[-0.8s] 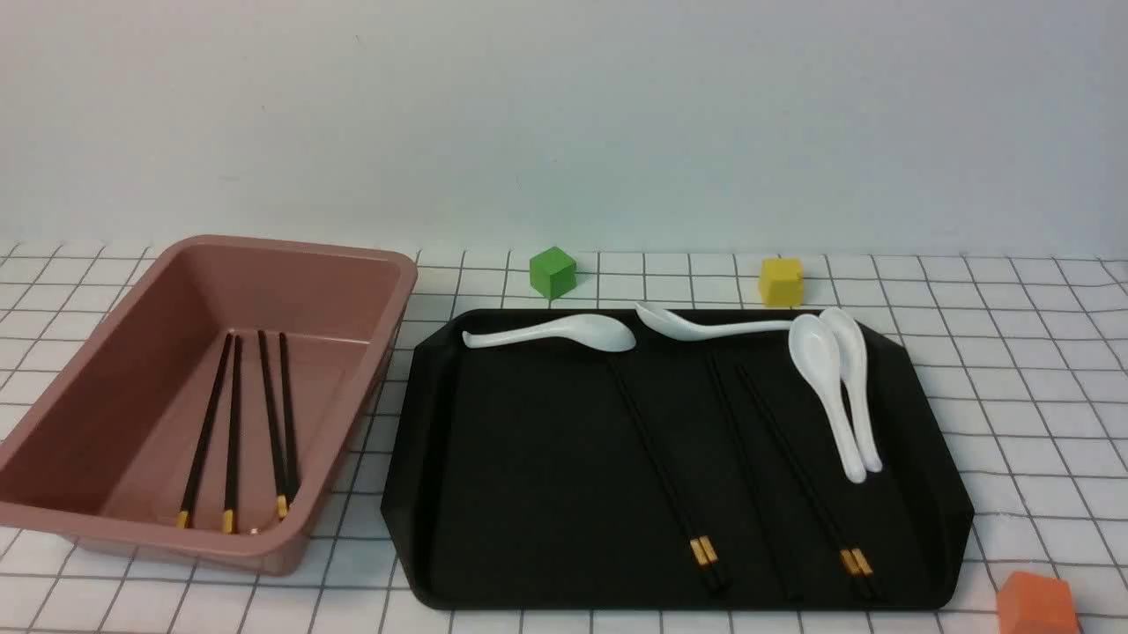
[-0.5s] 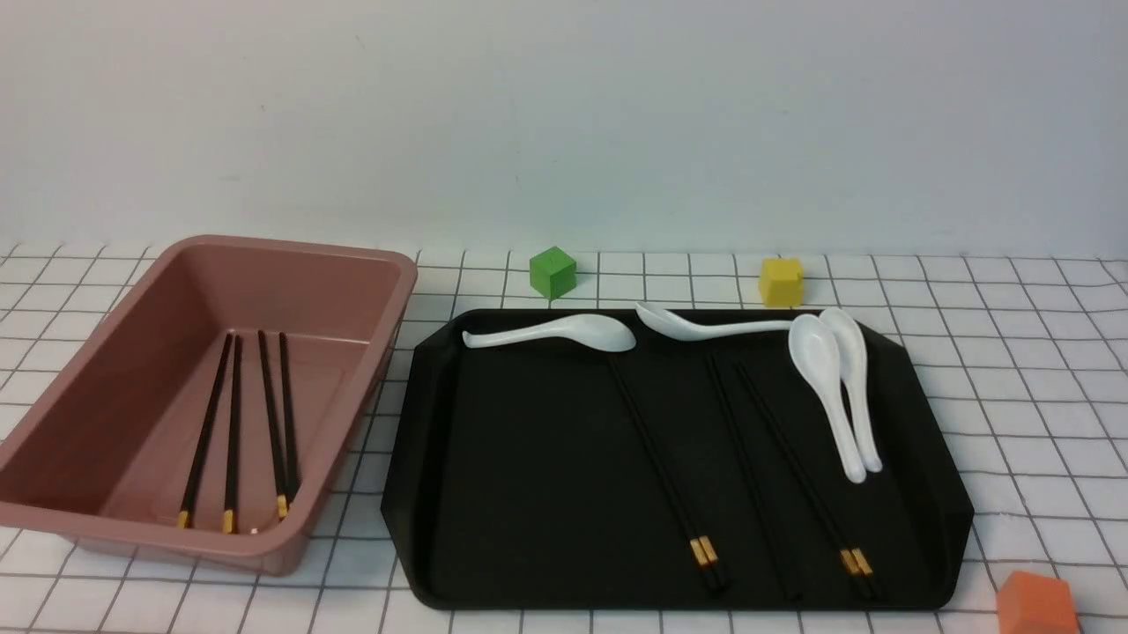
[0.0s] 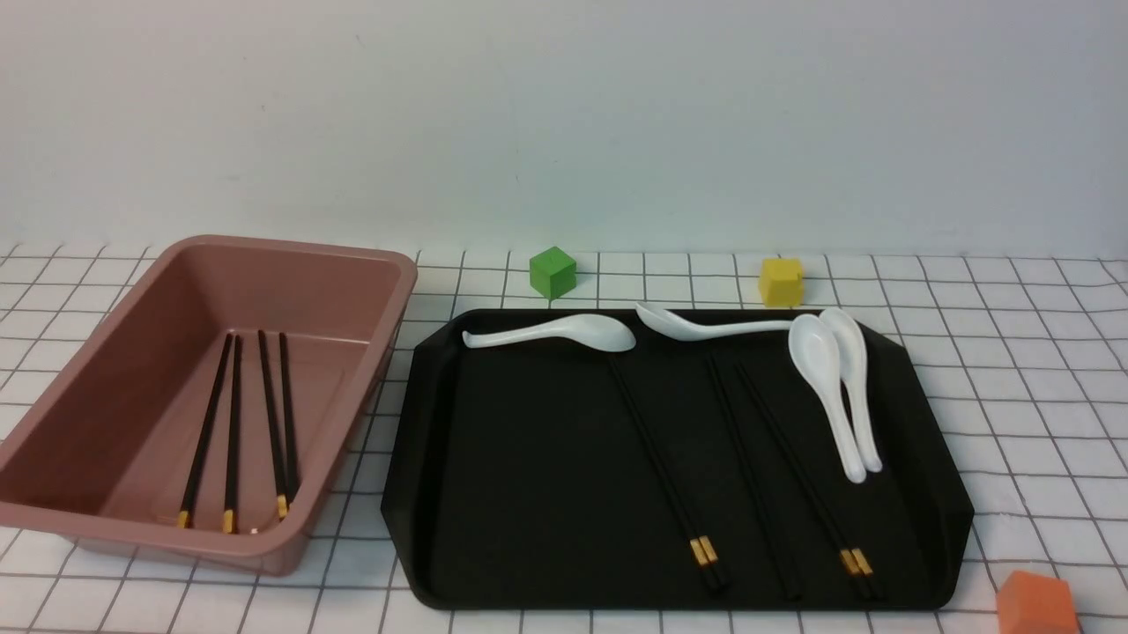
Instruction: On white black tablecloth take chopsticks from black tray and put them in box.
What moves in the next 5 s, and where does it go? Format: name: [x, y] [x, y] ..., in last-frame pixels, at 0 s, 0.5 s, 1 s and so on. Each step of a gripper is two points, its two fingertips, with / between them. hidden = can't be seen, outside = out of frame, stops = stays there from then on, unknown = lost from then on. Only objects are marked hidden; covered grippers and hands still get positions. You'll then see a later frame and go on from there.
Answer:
pair of black chopsticks with gold bands: [666, 475] [666, 475] [666, 475] [666, 475] [666, 475] [666, 475] [666, 475] [674, 475] [420, 346] [250, 334] [254, 435]
robot's right gripper: outside outside outside outside [1012, 609]/[1013, 609] [734, 548]/[748, 543] [674, 525]/[717, 504] [697, 541]/[714, 532] [441, 344]/[461, 341] [209, 436]/[255, 423] [518, 247]/[518, 247]

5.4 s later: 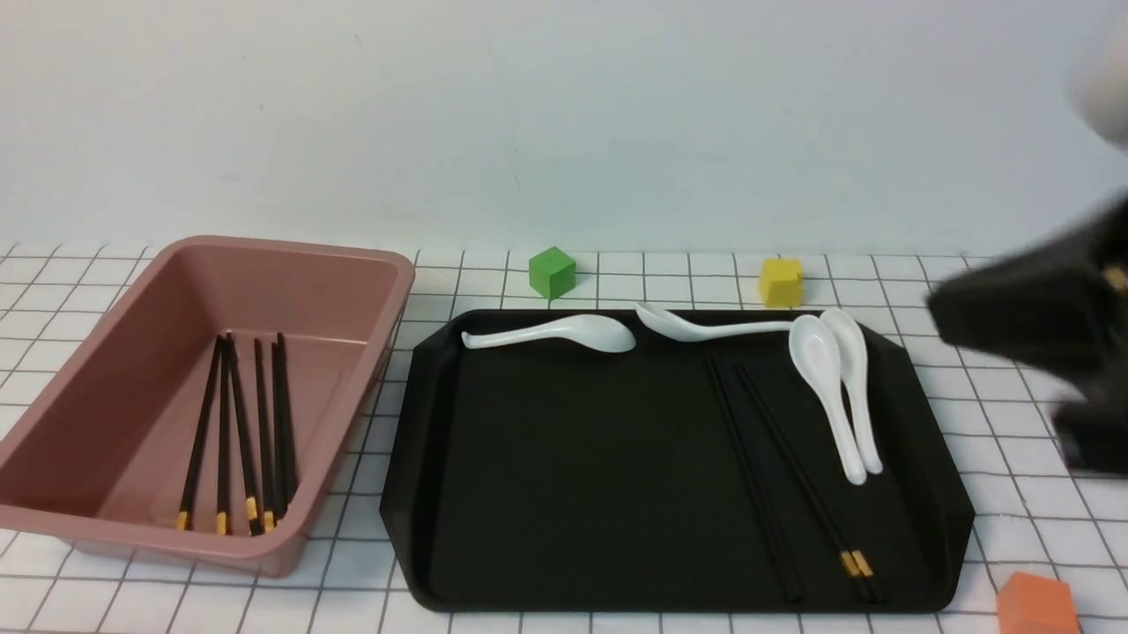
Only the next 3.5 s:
robot's right gripper: [926, 316]/[927, 315] [997, 481]/[999, 479] [996, 476]/[1000, 473] [1080, 509]/[1086, 505] outside outside stops

